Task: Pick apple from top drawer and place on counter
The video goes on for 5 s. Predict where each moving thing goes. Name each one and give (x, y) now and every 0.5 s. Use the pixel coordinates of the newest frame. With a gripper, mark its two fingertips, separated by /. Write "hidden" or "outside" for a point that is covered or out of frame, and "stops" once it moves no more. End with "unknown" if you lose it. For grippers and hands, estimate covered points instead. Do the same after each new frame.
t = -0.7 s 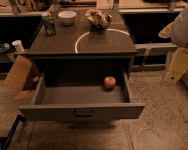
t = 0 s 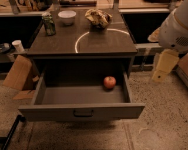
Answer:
robot gripper with yellow fingers: (149, 39)/(153, 83) (141, 46)/(143, 87) (134, 53)/(133, 90) (131, 58)/(128, 92) (136, 60)/(135, 91) (142, 63)/(141, 89) (144, 63)/(143, 88) (147, 62)/(145, 88) (155, 59)/(152, 86) (152, 56)/(151, 85) (152, 56)/(153, 86)

